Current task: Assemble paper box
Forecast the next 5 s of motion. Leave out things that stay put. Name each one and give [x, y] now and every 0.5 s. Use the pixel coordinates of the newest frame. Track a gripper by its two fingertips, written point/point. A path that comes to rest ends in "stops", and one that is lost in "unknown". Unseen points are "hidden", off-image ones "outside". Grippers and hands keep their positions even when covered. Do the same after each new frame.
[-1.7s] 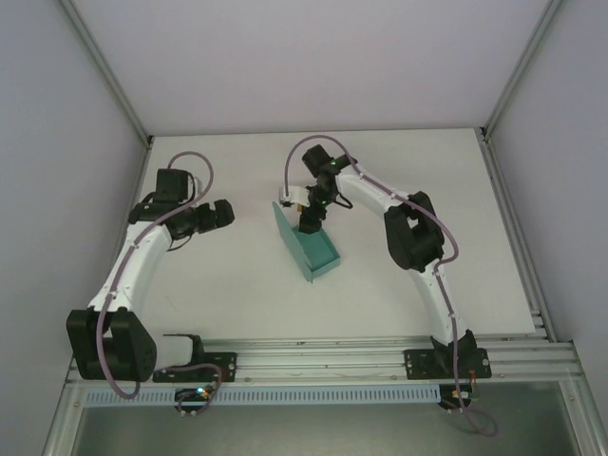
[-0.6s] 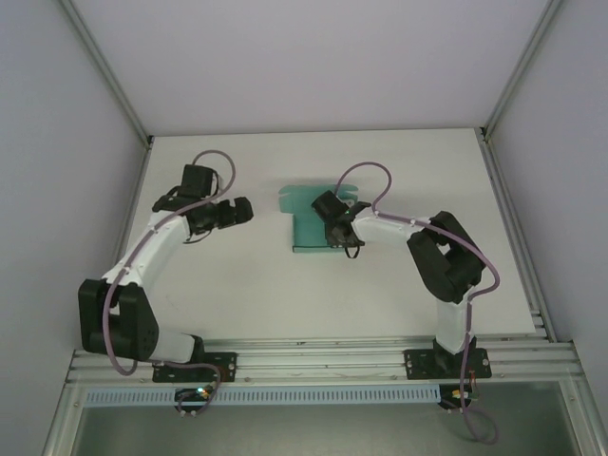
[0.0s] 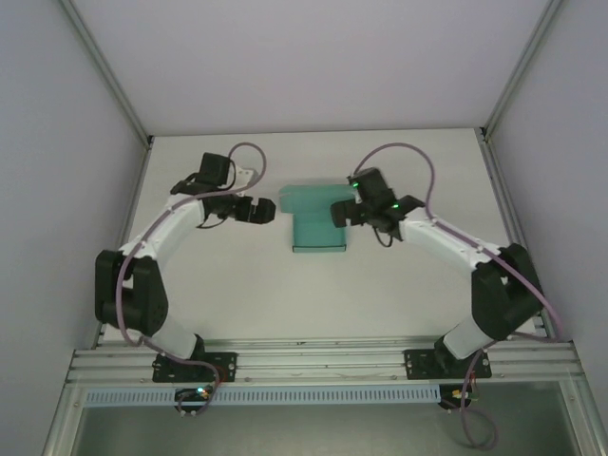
teal paper box: [318, 219] [318, 219] [319, 217] [319, 211] [319, 204] [318, 204] [314, 216] [310, 229] [307, 239] [308, 243] [314, 243]
robot's left gripper: [244, 206]/[273, 210] [277, 195]/[289, 204] [292, 201]/[292, 201] [290, 198]/[291, 198] [296, 184]/[297, 184] [297, 190]/[298, 190] [293, 210]/[308, 210] [269, 207]/[301, 203] [258, 230]/[282, 213] [278, 237]/[290, 225] [287, 229]/[294, 223]
robot's right gripper: [339, 208]/[371, 201] [338, 191]/[350, 176] [346, 198]/[348, 194] [351, 197]/[352, 197] [345, 185]/[345, 185] [339, 193]/[339, 193] [340, 208]/[340, 208] [337, 217]/[337, 217] [330, 223]/[331, 223] [329, 236]/[335, 234] [330, 264]/[354, 253]

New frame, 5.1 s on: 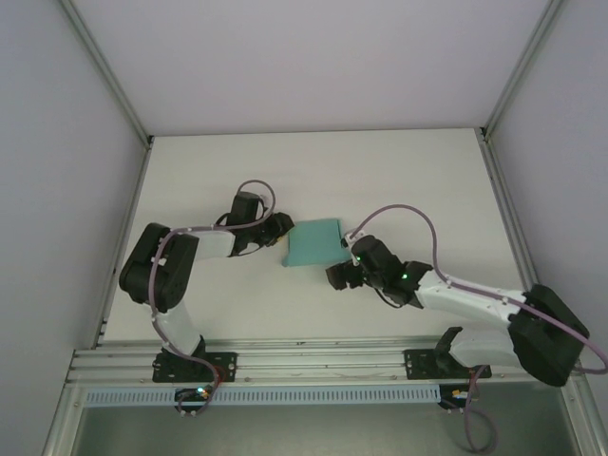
teal paper box: [314, 243] [311, 243] [308, 241] [317, 233] [326, 224] [322, 231] [321, 228] [317, 224] [312, 236] [308, 248] [308, 248]
robot's left gripper: [288, 228]/[294, 222] [286, 225]/[290, 221] [285, 223]/[288, 220] [275, 222]/[291, 210] [290, 209]/[314, 235] [293, 215]/[307, 245] [301, 218]/[307, 236] [292, 221]/[298, 234] [289, 239]/[293, 250] stops
robot's right gripper: [331, 268]/[356, 256] [333, 232]/[359, 232] [317, 232]/[334, 239] [321, 226]/[328, 231] [338, 214]/[343, 225] [335, 219]/[340, 233] [333, 215]/[338, 232] [355, 195]/[364, 224] [343, 213]/[364, 202] [332, 230]/[342, 219] [333, 226]/[335, 224]

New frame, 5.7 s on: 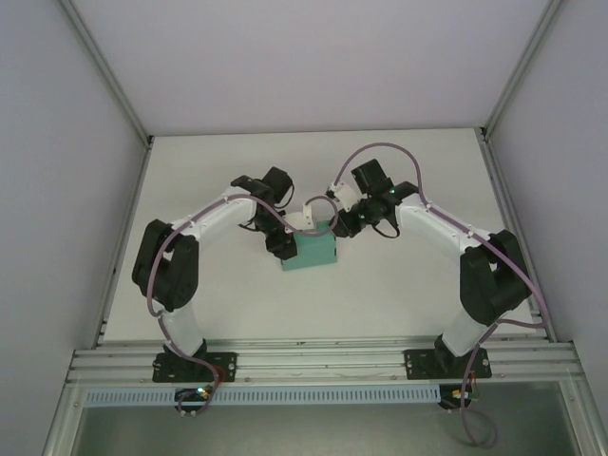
robot's left gripper: [293, 242]/[295, 253] [293, 242]/[295, 253] [292, 242]/[296, 253] [293, 242]/[296, 254] [296, 242]/[299, 253] [296, 242]/[299, 253] [294, 235]/[302, 258] [278, 218]/[293, 239] [273, 233]/[282, 241] [280, 240]/[280, 240] [282, 239]/[283, 239]
robot's right gripper: [330, 226]/[335, 222] [332, 222]/[332, 222] [329, 222]/[329, 222] [330, 223]/[330, 223] [333, 223]/[333, 223] [335, 227]/[335, 227] [334, 228]/[334, 228] [336, 230]/[337, 230] [334, 233]/[335, 233] [335, 235]/[335, 235] [335, 240]/[335, 240]

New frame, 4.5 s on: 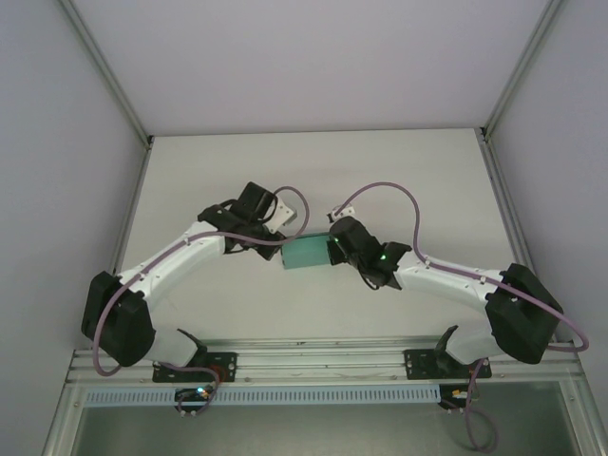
teal paper box: [309, 251] [310, 253] [306, 255] [310, 256] [314, 256] [317, 257] [319, 256] [320, 254] [322, 251] stops
robot's left gripper: [279, 240]/[280, 240] [282, 239]/[283, 239] [280, 238]/[280, 238] [283, 242]/[283, 242] [284, 251]/[284, 251] [290, 248]/[290, 248] [289, 248]/[293, 250] [274, 232]/[294, 234] [296, 241]/[296, 241] [298, 236]/[299, 236] [291, 235]/[302, 236]
robot's right gripper: [335, 235]/[335, 235] [335, 240]/[335, 240] [334, 244]/[334, 244] [335, 246]/[335, 246] [335, 253]/[344, 250] [333, 242]/[358, 236] [338, 246]/[356, 244] [338, 245]/[352, 245] [342, 242]/[351, 243] [345, 240]/[355, 241] [330, 239]/[352, 215]

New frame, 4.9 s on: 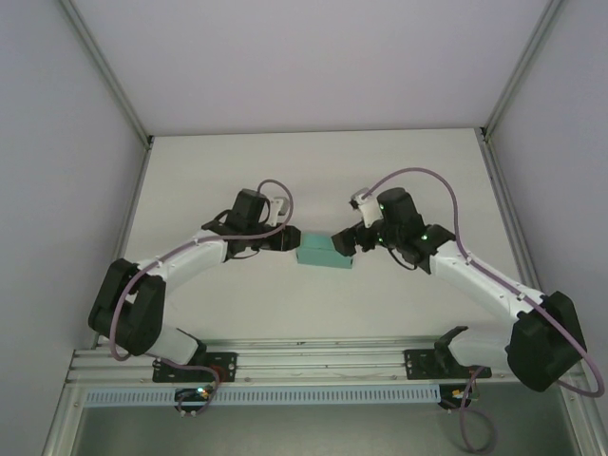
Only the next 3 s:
teal paper box: [325, 250] [326, 251] [327, 243] [314, 222] [316, 226] [317, 229] [318, 232]
robot's left gripper: [292, 235]/[302, 236] [268, 213]/[296, 215] [205, 253]/[235, 242] [198, 253]/[228, 241] [192, 245]/[223, 234] [152, 230]/[185, 219] [158, 222]/[192, 215]
robot's right gripper: [334, 235]/[360, 217] [329, 252]/[337, 221] [328, 248]/[329, 235] [319, 223]/[319, 206] [326, 246]/[337, 210] [407, 223]/[441, 220] [405, 206]/[437, 205]

